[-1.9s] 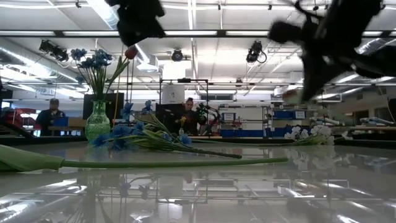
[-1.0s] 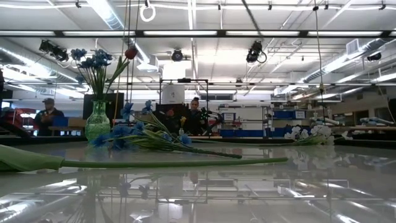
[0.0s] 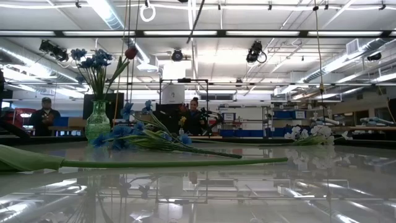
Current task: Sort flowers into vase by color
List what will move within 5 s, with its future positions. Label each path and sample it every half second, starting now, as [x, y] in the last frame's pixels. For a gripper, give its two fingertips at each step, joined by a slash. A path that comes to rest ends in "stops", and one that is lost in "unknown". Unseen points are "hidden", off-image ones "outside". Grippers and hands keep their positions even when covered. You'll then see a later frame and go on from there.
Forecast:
red tulip: [200, 9] [204, 9] [200, 9] [187, 9] [145, 11] [113, 19] [113, 33] [112, 45] [111, 55] [112, 64] [112, 73]
robot's left gripper: outside outside outside outside outside [116, 25]/[118, 24] [118, 30]/[119, 30] [113, 33]/[114, 33] [114, 44]/[115, 44] [106, 54]/[114, 54] [106, 49]/[122, 51]
robot's right gripper: outside outside outside outside outside outside outside outside outside/[288, 1] outside/[285, 0] outside/[279, 2]

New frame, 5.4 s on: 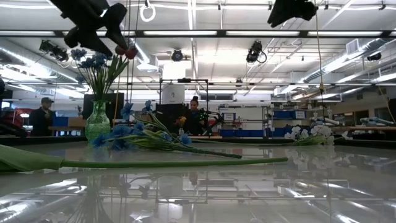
blue flower bunch: [155, 136] [155, 136] [155, 136] [154, 137] [154, 137] [155, 137] [155, 137] [156, 137] [156, 136] [156, 99] [155, 34]
robot's left gripper: [113, 55]/[127, 49] [114, 76]/[127, 64] [110, 66]/[119, 47] [107, 63]/[115, 43] [107, 63]/[115, 43] [107, 63]/[115, 43] [107, 63]/[115, 43] [108, 63]/[116, 43] [108, 63]/[117, 42] [109, 49]/[117, 27] [118, 16]/outside
robot's right gripper: [268, 23]/[271, 27] [238, 43]/[241, 47] [194, 55]/[198, 62] [178, 115]/[185, 119] [176, 149]/[183, 150] [179, 147]/[180, 147] [176, 121]/[182, 123] [172, 135]/[183, 138] [184, 150]/[186, 151] [174, 111]/[174, 111] [172, 11]/[172, 11]

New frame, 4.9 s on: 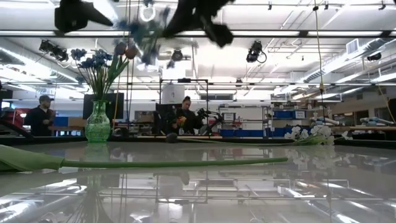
blue flower bunch: [155, 34] hidden hidden hidden hidden [103, 9] [84, 12] [96, 24] [130, 26] [128, 18] [105, 24]
robot's left gripper: [113, 25]/[118, 2] outside outside outside outside outside [82, 19]/[83, 19] [102, 47]/[103, 47] [148, 40]/[149, 40] [127, 19]/[127, 19] [102, 43]/[102, 43]
robot's right gripper: [166, 33]/[166, 34] outside outside outside outside [188, 6]/[196, 19] [190, 13]/[196, 24] [195, 25]/[199, 34] [199, 27]/[201, 37] [212, 43]/[213, 51] [213, 49]/[216, 55]

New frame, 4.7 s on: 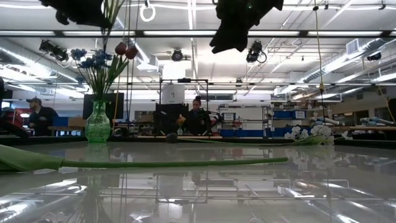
blue flower bunch: [110, 15] [102, 31] [99, 40] [98, 55] [94, 63] stops
green glass vase with flowers: [98, 122] [98, 122] [98, 122] [98, 122] [103, 122] [105, 122] stops
robot's left gripper: [111, 27]/[111, 26] [108, 49]/[109, 49] [104, 51]/[105, 51] [105, 63]/[105, 63] [103, 73]/[112, 70] [100, 81]/[113, 76] [92, 64]/[107, 60] [66, 42]/[80, 35] [61, 14]/outside outside outside
robot's right gripper: [211, 45]/[213, 52] [213, 47]/[216, 53] [217, 52]/[220, 58] [218, 53]/[221, 59] [220, 56]/[224, 62] [226, 63]/[230, 68] [221, 59]/[226, 64] [224, 61]/[229, 67] [225, 62]/[231, 68] [227, 60]/[231, 67] [237, 63]/[241, 70]

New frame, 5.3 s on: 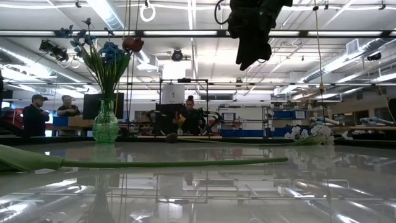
robot's right gripper: [238, 63]/[241, 69] [237, 61]/[240, 67] [236, 59]/[239, 65] [233, 58]/[236, 64] [232, 57]/[236, 63] [232, 57]/[236, 63] [232, 57]/[236, 63] [235, 58]/[238, 64] [237, 59]/[240, 65] [238, 61]/[242, 67] [267, 106]/[277, 108]

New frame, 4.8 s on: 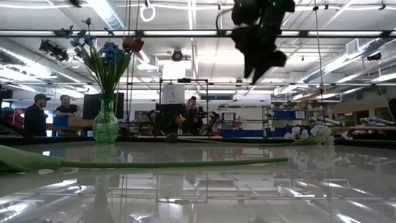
white flower bunch: [312, 136] [312, 136] [312, 136] [310, 137] [285, 117] [251, 69] [242, 24] [241, 6] hidden hidden hidden
robot's left gripper: [80, 9]/outside [139, 1]/outside [136, 4]/outside [131, 7]/outside [132, 10]/outside [152, 1]/outside outside outside outside outside outside
robot's right gripper: [247, 80]/[254, 84] [282, 128]/[295, 129] [293, 137]/[306, 138] [301, 147]/[312, 148] [286, 133]/[287, 134] [237, 49]/[237, 49] outside outside outside outside outside

